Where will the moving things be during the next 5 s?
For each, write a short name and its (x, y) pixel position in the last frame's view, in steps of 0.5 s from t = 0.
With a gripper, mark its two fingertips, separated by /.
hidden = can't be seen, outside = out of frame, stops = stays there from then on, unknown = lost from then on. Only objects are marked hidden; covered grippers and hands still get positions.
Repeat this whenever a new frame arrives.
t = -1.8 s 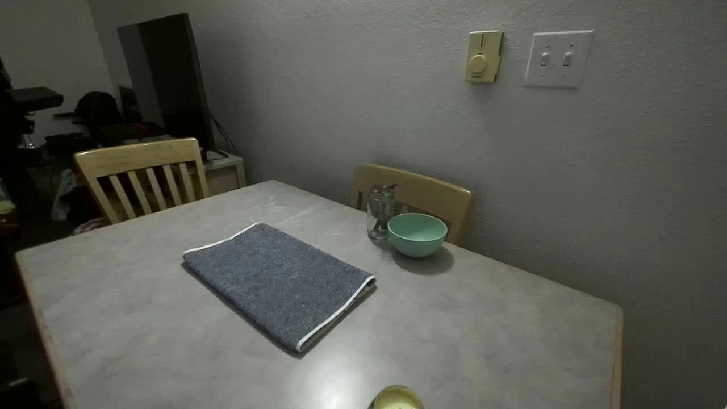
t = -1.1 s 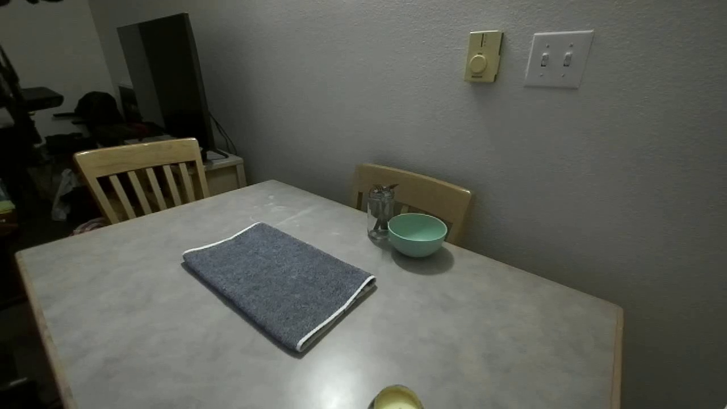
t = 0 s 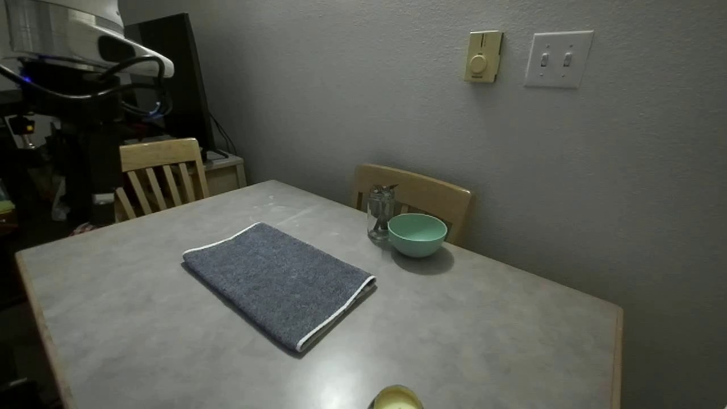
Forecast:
gripper: (108, 220)/(84, 205) (163, 212)/(134, 204) (180, 211)/(151, 204) (217, 200)/(189, 194) (226, 215)/(198, 209) (223, 217)/(200, 207) (224, 232)/(205, 221) (226, 233)/(208, 222) (229, 233)/(210, 223) (235, 240)/(214, 233) (234, 242)/(213, 236)

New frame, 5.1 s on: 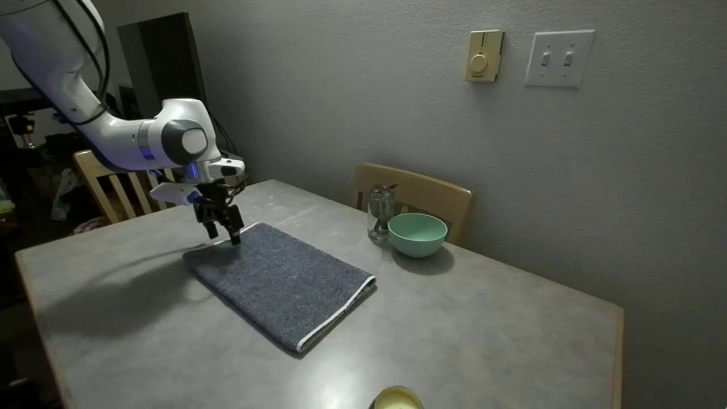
blue-gray towel with white trim: (279, 282) (279, 282) (279, 282) (279, 282) (279, 282) (279, 282) (279, 282) (279, 282) (279, 282) (274, 280) (257, 269)
gripper: (236, 241)/(215, 236) (247, 237)/(226, 233) (243, 239)/(230, 231) (238, 249)/(227, 239) (238, 250)/(224, 241) (240, 249)/(224, 243) (244, 246)/(225, 246) (245, 245)/(227, 248) (234, 247)/(227, 248) (227, 248)/(225, 247) (216, 230)/(215, 229)

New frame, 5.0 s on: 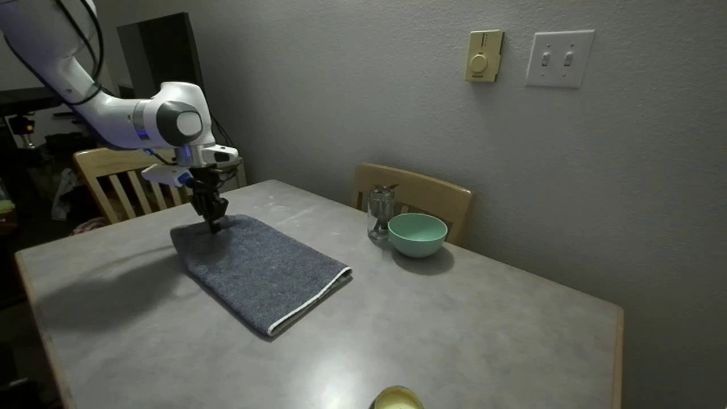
blue-gray towel with white trim: (257, 269) (249, 263) (251, 260) (256, 262) (261, 263) (263, 262) (263, 262) (263, 263) (267, 266) (273, 276) (276, 280)
gripper: (216, 230)/(215, 229) (215, 213)/(213, 212) (223, 207)/(221, 206) (236, 212)/(233, 210) (250, 211)/(247, 210) (253, 209)/(250, 208) (251, 210)/(249, 209) (249, 213)/(246, 212) (265, 216)/(262, 215) (281, 221)/(277, 219) (292, 227)/(274, 216)

